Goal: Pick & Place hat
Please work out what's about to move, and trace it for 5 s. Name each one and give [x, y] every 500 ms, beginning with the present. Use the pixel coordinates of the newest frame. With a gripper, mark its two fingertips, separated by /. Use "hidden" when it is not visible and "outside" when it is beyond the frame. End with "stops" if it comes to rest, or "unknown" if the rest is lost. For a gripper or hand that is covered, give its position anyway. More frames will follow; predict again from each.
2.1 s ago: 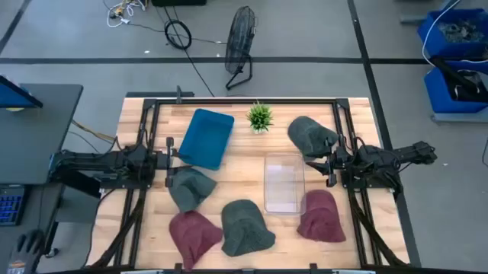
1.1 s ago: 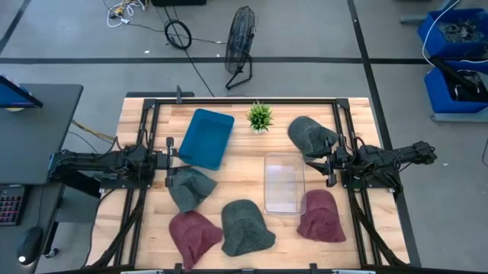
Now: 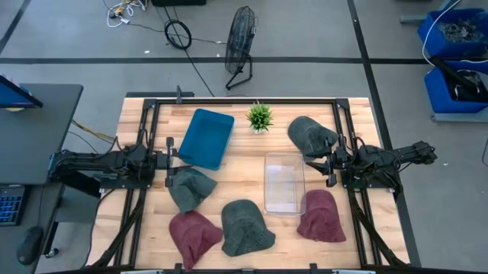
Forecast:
robot's left gripper: [193, 159]/[193, 166] [193, 159]/[193, 166] [193, 159]/[193, 166] [193, 159]/[193, 166] [193, 159]/[193, 166] [193, 158]/[193, 165] [185, 145]/[185, 152] [184, 139]/[184, 145] [178, 168]/[181, 173] [182, 179]/[186, 184] [179, 177]/[183, 181]

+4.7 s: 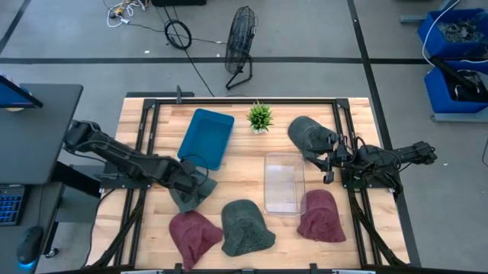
dark grey cap: [190, 189] [189, 189] [194, 175] [205, 143] [204, 134] [210, 135] stops
robot's left gripper: [182, 178]/[186, 183] [180, 178]/[182, 181] [184, 167]/[184, 168] [202, 125]/[202, 125] [211, 123]/[211, 124] [214, 127]/[214, 128] [210, 119]/[208, 126] [198, 101]/[199, 111] stops
robot's right gripper: [306, 158]/[306, 150] [306, 158]/[306, 150] [306, 158]/[306, 150] [306, 158]/[306, 150] [305, 158]/[307, 150] [306, 153]/[308, 145] [309, 143]/[312, 136] [311, 132]/[315, 125] [314, 126]/[317, 119] [313, 131]/[314, 126] [316, 129]/[316, 124]

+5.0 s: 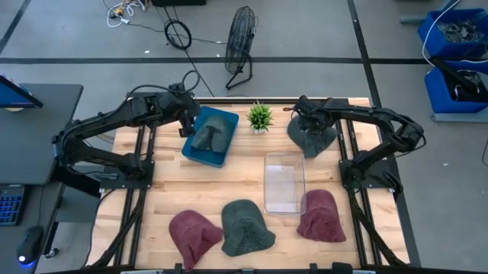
dark grey cap: [310, 135] [309, 132] [313, 136] [310, 130] [285, 114] [258, 111] [256, 110] [254, 107] [256, 104] [255, 99] [248, 97]
robot's left gripper: [195, 102]/[197, 112] [194, 103]/[197, 112] [193, 104]/[196, 113] [200, 111]/[203, 120] [219, 116]/[223, 125] [247, 117]/[250, 126] [233, 111]/[238, 119] [232, 107]/[237, 114] [233, 106]/[237, 114] [234, 104]/[239, 111] [236, 99]/[239, 107]
robot's right gripper: [316, 129]/[316, 124] [313, 125]/[313, 118] [316, 127]/[316, 125] [326, 125]/[327, 125] [295, 98]/[295, 98] [267, 102]/[267, 102] [266, 99]/[267, 99] [261, 94]/[261, 94] [263, 91]/[263, 90] [262, 86]/[262, 86] [251, 93]/[251, 92]

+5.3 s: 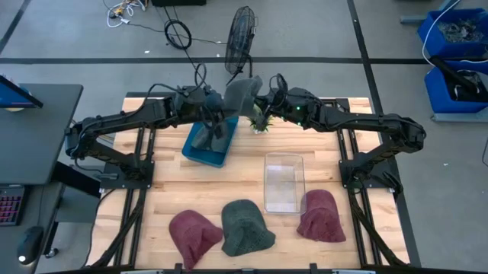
dark grey cap: [242, 97] [223, 109] [207, 127] [208, 143] [210, 145] [213, 142] [213, 138] [214, 135] [214, 134] stops
robot's left gripper: [234, 108]/[235, 110] [206, 114]/[206, 115] [193, 138]/[193, 139] [197, 138]/[196, 138] [199, 138]/[198, 139] [205, 131]/[202, 137] [199, 115]/[198, 126] [200, 126]/[200, 133] [196, 123]/[196, 130] [206, 134]/[207, 140] [206, 131]/[208, 137]
robot's right gripper: [251, 98]/[251, 98] [250, 115]/[252, 110] [250, 120]/[253, 113] [251, 121]/[254, 114] [253, 123]/[256, 116] [254, 125]/[257, 118] [255, 127]/[258, 121] [245, 150]/[245, 149] [230, 148]/[230, 148] [216, 144]/[216, 144] [224, 147]/[224, 147]

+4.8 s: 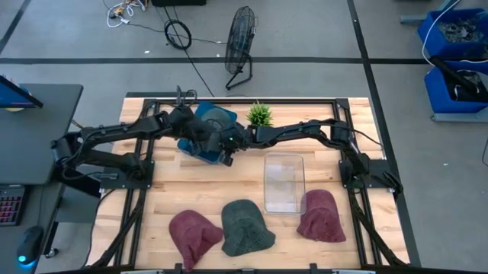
maroon cap: [321, 218] [321, 218] [321, 218] [321, 218] [321, 218] [321, 218] [321, 218] [321, 218] [321, 219] [320, 221] [316, 198]
robot's left gripper: [204, 133]/[206, 138] [206, 131]/[208, 136] [198, 125]/[200, 131] [198, 133]/[199, 139] [211, 142]/[212, 147] [216, 132]/[217, 138] [221, 125]/[222, 131] stops
robot's right gripper: [221, 147]/[221, 147] [225, 135]/[225, 135] [267, 130]/[267, 130] [274, 147]/[274, 146] [274, 156]/[275, 150] [293, 179]/[293, 172] [323, 208]/[325, 202] [327, 215]/[328, 208] [321, 215]/[322, 208] [320, 214]/[320, 211] [336, 203]/[336, 202]

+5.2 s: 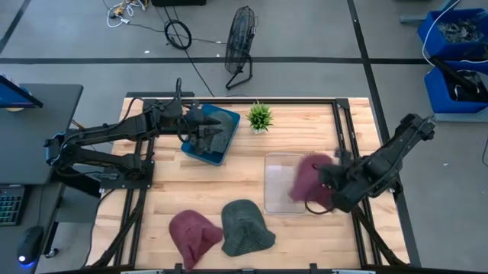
maroon cap: [314, 182] [281, 167] [287, 173] [292, 178] [288, 174] [290, 174] [292, 172] [290, 166] stops
clear plastic bin: [284, 183] [284, 183] [289, 180] [294, 177] [291, 174] [291, 174] [295, 171] [293, 166] stops
robot's left gripper: [221, 123]/[222, 130] [221, 123]/[222, 130] [220, 124]/[221, 131] [220, 124]/[221, 131] [219, 126]/[221, 132] [218, 128]/[219, 134] [218, 131]/[219, 137] [216, 151]/[216, 157] [195, 197]/[196, 203] [187, 221]/[191, 226] [193, 234]/[197, 239]
robot's right gripper: [322, 179]/[323, 178] [289, 165]/[289, 165] [296, 169]/[296, 168] [295, 173]/[295, 172] [290, 169]/[290, 163] [281, 183]/[280, 179] [287, 186]/[287, 186] [284, 171]/[284, 170] [261, 164]/[261, 162] [246, 163]/[246, 161] [243, 160]/[243, 156]

